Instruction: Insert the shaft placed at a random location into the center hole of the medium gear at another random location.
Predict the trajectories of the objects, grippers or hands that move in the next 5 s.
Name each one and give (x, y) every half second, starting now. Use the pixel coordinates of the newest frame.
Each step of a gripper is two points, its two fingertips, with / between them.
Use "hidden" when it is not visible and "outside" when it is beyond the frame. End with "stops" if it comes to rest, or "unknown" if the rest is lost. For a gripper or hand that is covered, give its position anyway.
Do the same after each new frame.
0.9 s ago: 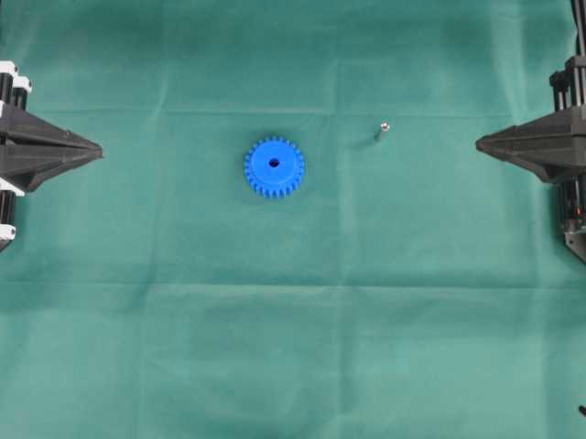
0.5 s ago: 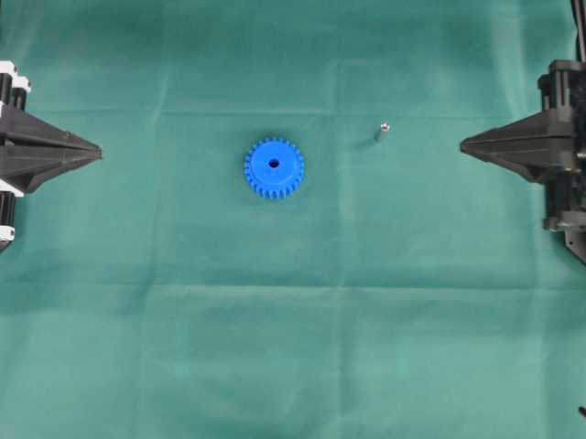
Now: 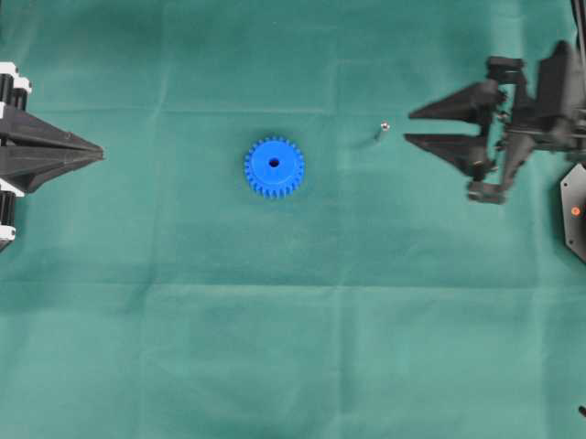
small metal shaft: (383, 131) (383, 131) (383, 131) (383, 131) (381, 130) (377, 128) (370, 125) (337, 130) (284, 142) (270, 146) (271, 152)
robot's right gripper: (396, 144)/(403, 106) (373, 151)/(385, 108) (373, 150)/(386, 109) (372, 137)/(379, 115) (374, 129)/(376, 122) (371, 114)/(374, 106) (373, 109)/(375, 101) (326, 132)/(327, 124) (268, 143)/(270, 135) (259, 145)/(261, 137) (260, 153)/(262, 145)

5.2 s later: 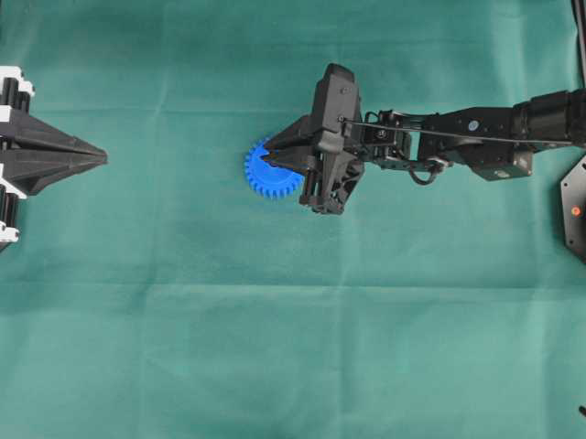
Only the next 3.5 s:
robot's right gripper: (260, 154)/(261, 147) (262, 160)/(263, 152) (262, 162)/(264, 154) (259, 180)/(267, 139) (262, 172)/(269, 130) (275, 169)/(283, 125) (308, 172)/(315, 128) (324, 173)/(331, 129)

